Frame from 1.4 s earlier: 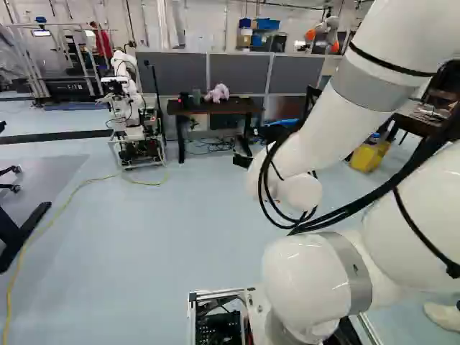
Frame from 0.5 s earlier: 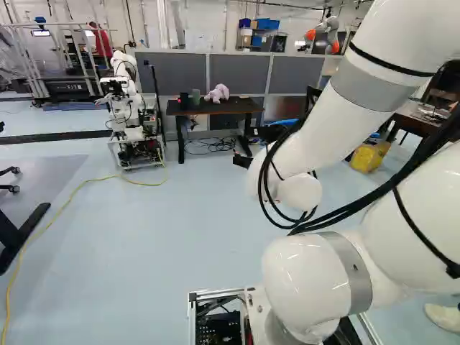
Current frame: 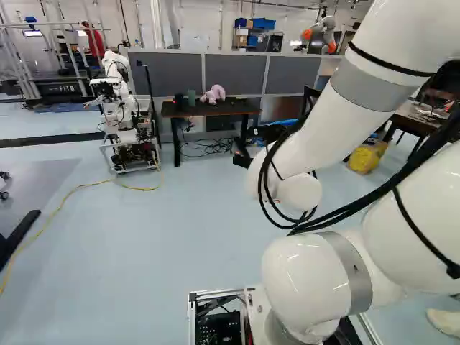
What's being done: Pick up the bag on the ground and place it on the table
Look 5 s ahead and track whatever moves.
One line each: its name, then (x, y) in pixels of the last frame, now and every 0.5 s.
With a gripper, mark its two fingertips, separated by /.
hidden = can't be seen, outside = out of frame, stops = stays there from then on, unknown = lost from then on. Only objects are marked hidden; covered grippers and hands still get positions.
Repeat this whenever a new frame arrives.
brown paper bag: hidden hidden (252, 191) (251, 200) (249, 213) (247, 227) (247, 238) stops
robot's right gripper: (238, 155)/(269, 154) (238, 155)/(269, 154) (238, 155)/(269, 154) (238, 155)/(269, 154) (238, 155)/(269, 154) (238, 155)/(269, 154) (238, 155)/(269, 154) (237, 153)/(267, 152) (235, 160)/(263, 159) (235, 173)/(262, 172) (238, 185)/(265, 184)

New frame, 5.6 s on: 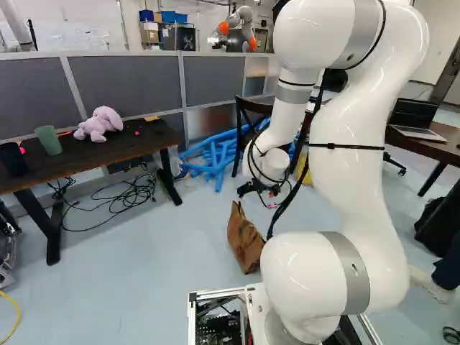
robot's right gripper: (242, 198)/(268, 197) (244, 203)/(270, 203) (244, 208)/(269, 207) (243, 211)/(266, 209) (242, 217)/(266, 215) (242, 224)/(264, 219) (242, 229)/(262, 221) (241, 232)/(260, 223) (241, 235)/(259, 227) (244, 236)/(256, 230) (249, 234)/(250, 234)

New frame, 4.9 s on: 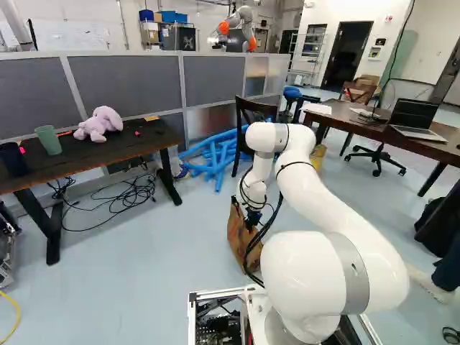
robot's right gripper: (249, 234)/(250, 234) (250, 232)/(251, 232) (249, 229)/(250, 228) (246, 226)/(247, 226) (244, 226)/(245, 226) (243, 228)/(244, 228) (243, 229)/(245, 228) (245, 226)/(246, 226) (245, 224)/(247, 223) (246, 222)/(248, 221) (249, 220)/(250, 220)

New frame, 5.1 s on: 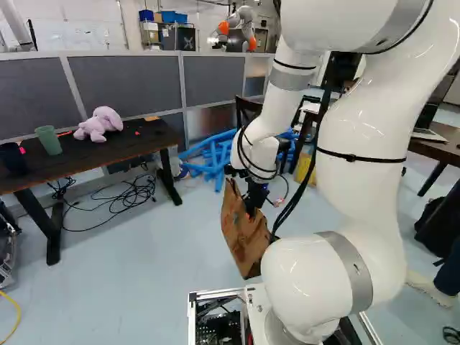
brown paper bag: (247, 231) (249, 228) (253, 221) (255, 216) (260, 211) (264, 205) (267, 196) (268, 186) (267, 174) stops
robot's right gripper: (250, 221)/(251, 220) (253, 217)/(254, 216) (255, 211)/(256, 210) (257, 204)/(258, 204) (260, 199)/(262, 199) (265, 193)/(266, 192) (267, 183)/(268, 183) (268, 172)/(269, 172) (266, 160)/(267, 159) (264, 156)/(265, 156) (263, 157)/(265, 156)

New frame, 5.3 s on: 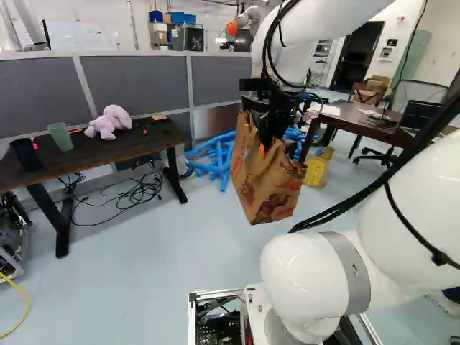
brown paper bag: (266, 172) (265, 172) (265, 172) (266, 172) (266, 172) (266, 172) (265, 172) (265, 172) (265, 172) (264, 165) (257, 151)
robot's right gripper: (263, 157)/(265, 156) (263, 157)/(265, 156) (263, 157)/(265, 156) (263, 157)/(265, 156) (263, 157)/(265, 156) (263, 157)/(265, 156) (263, 157)/(265, 156) (263, 157)/(265, 156) (263, 157)/(265, 156) (263, 150)/(264, 150) (258, 136)/(259, 136)

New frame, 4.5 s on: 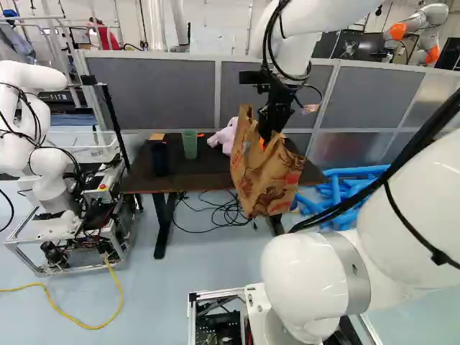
brown paper bag: (264, 165) (257, 151) (250, 142) (246, 140) (244, 140) (243, 139) (244, 137) (245, 133) (245, 129) stops
robot's right gripper: (263, 150)/(264, 150) (258, 136)/(259, 136) (248, 127)/(249, 127) (249, 123)/(251, 123) (247, 120)/(249, 120) (249, 119)/(251, 119) (249, 119)/(250, 119) (248, 118)/(250, 119) (247, 116)/(248, 117) stops

